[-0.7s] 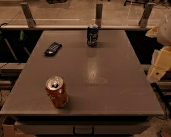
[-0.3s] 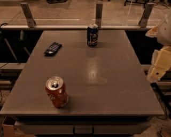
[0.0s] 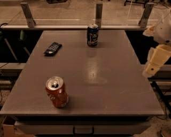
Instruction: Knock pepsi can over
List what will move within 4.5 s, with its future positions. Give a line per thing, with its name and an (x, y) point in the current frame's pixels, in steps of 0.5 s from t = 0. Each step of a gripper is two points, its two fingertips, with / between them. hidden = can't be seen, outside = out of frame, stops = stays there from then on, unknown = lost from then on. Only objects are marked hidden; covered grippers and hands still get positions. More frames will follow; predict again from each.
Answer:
blue pepsi can: (93, 35) (93, 35) (93, 35) (93, 35) (93, 35) (93, 35) (93, 35) (89, 38) (84, 46) (81, 50)
robot gripper with yellow fingers: (146, 75)/(144, 34) (133, 62)/(135, 27) (121, 54)/(127, 25) (112, 49)/(119, 26) (103, 46)/(112, 28) (97, 44)/(104, 28) (91, 44)/(97, 29) (93, 45)/(92, 28) (98, 44)/(92, 27) (104, 43)/(97, 25)

